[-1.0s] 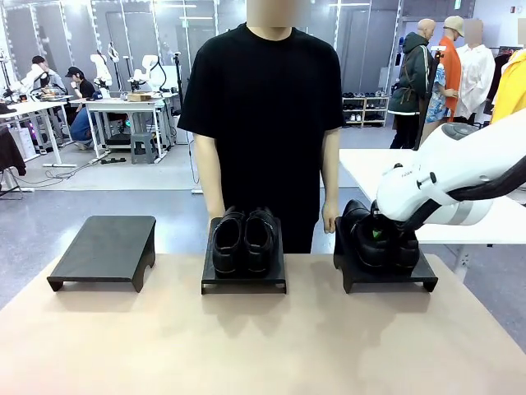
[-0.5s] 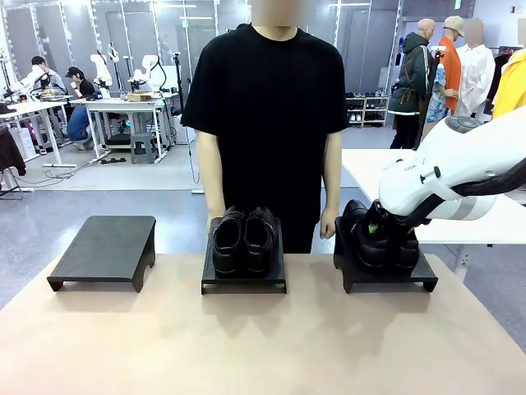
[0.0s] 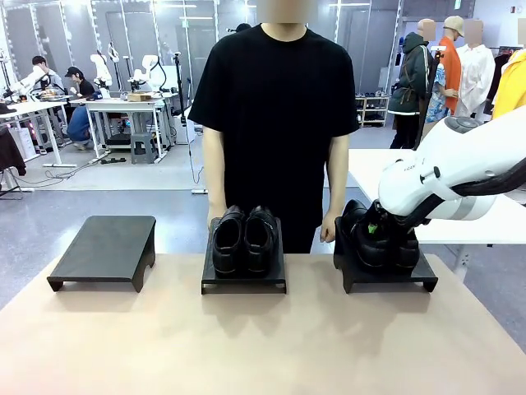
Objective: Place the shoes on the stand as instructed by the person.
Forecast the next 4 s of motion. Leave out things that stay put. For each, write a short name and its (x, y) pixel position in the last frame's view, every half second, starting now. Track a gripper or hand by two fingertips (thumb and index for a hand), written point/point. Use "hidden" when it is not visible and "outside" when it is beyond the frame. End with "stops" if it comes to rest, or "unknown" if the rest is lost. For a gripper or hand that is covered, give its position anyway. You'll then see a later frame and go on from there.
hand on the left: (225, 232)/(219, 239) (210, 236)/(204, 242) (194, 240)/(188, 245) (183, 243)/(178, 248) (192, 244)/(186, 249) (200, 245)/(195, 250) (205, 245)/(200, 250) stops
hand on the right: (321, 240)/(327, 242) (306, 240)/(311, 243) (291, 239)/(295, 244) (280, 239)/(284, 245) (285, 242)/(289, 247) (290, 245)/(295, 250) stops
robot's right gripper: (405, 231)/(371, 230) (405, 231)/(371, 230) (405, 227)/(371, 225) (421, 208)/(385, 199) (480, 239)/(464, 209) outside outside outside outside

